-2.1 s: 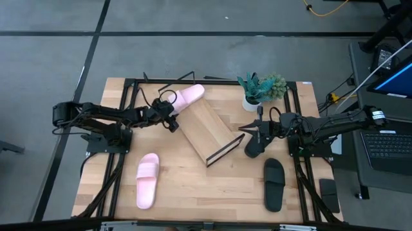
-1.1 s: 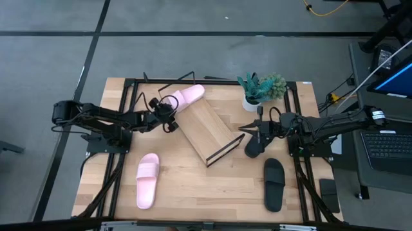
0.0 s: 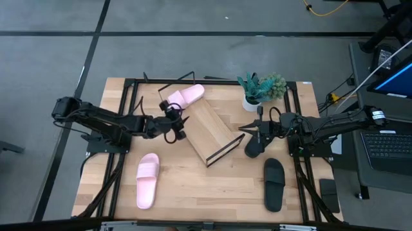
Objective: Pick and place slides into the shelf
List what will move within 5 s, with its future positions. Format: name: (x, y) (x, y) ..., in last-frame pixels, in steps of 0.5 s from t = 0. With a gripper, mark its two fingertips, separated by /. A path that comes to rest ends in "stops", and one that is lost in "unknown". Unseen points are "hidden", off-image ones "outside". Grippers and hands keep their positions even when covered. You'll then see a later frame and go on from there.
robot's left gripper: (186, 110)/(189, 116) (182, 129)/(184, 136) (174, 143)/(175, 150) (161, 155)/(163, 162) (149, 175)/(150, 178) (151, 189)/(152, 190) (151, 194)/(151, 194) (149, 187)/(149, 187) (145, 180)/(146, 183) stops

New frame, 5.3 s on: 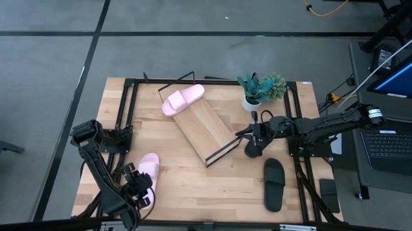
pink slide sandal: (147, 181) (147, 181) (147, 181) (148, 180) (150, 177) (152, 174) (161, 162) (171, 146) (180, 134) (187, 132) (194, 131)
robot's left gripper: (143, 174)/(146, 182) (142, 170)/(145, 177) (141, 173)/(144, 180) (143, 167)/(145, 174) (146, 172)/(146, 172) (148, 165)/(148, 166) (160, 148)/(160, 148) (166, 133)/(166, 133) (174, 127)/(174, 127) (187, 122)/(187, 122) (191, 121)/(191, 121)

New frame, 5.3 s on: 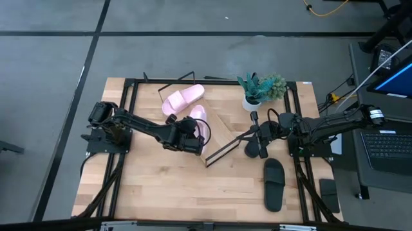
robot's left gripper: (191, 122)/(191, 122) (191, 122)/(191, 122) (190, 121)/(190, 121) (189, 120)/(191, 122) (191, 119)/(194, 122) (191, 119)/(194, 123) (190, 124)/(193, 127) (189, 123)/(191, 128) (185, 145)/(186, 148) (187, 147)/(187, 148) (192, 147)/(192, 147)
robot's right gripper: (237, 139)/(237, 138) (237, 139)/(237, 138) (237, 139)/(237, 138) (237, 141)/(237, 140) (238, 142)/(237, 141) (238, 142)/(237, 141) (238, 142)/(237, 141) (238, 142)/(237, 141) (238, 143)/(237, 142) (238, 145)/(238, 144) (239, 149)/(239, 148)

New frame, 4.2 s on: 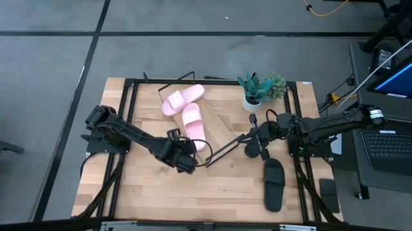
pink slide sandal: (194, 127) (194, 127) (194, 127) (194, 127) (196, 125) (201, 122) (202, 122) stops
robot's left gripper: (185, 146)/(185, 146) (187, 148)/(187, 148) (192, 147)/(192, 147) (190, 148)/(190, 148) (195, 144)/(195, 144) (204, 140)/(204, 140) (204, 144)/(204, 144) (205, 140)/(205, 140) (211, 135)/(211, 135) (206, 127)/(206, 127) (199, 122)/(199, 122)

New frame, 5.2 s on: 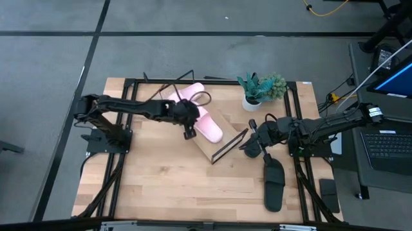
robot's left gripper: (197, 121)/(197, 121) (189, 114)/(189, 114) (187, 112)/(187, 112) (187, 113)/(188, 115) (187, 111)/(188, 115) (189, 113)/(191, 116) (190, 118)/(191, 122) (191, 119)/(192, 123) (192, 119)/(193, 122) (192, 120)/(192, 120) (191, 115)/(191, 115)

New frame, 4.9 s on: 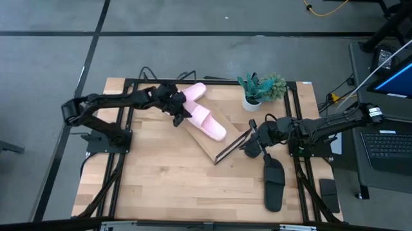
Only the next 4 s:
pink slide sandal: (204, 120) (198, 114) (195, 112) (195, 112) (194, 111) (193, 112) (192, 112) stops

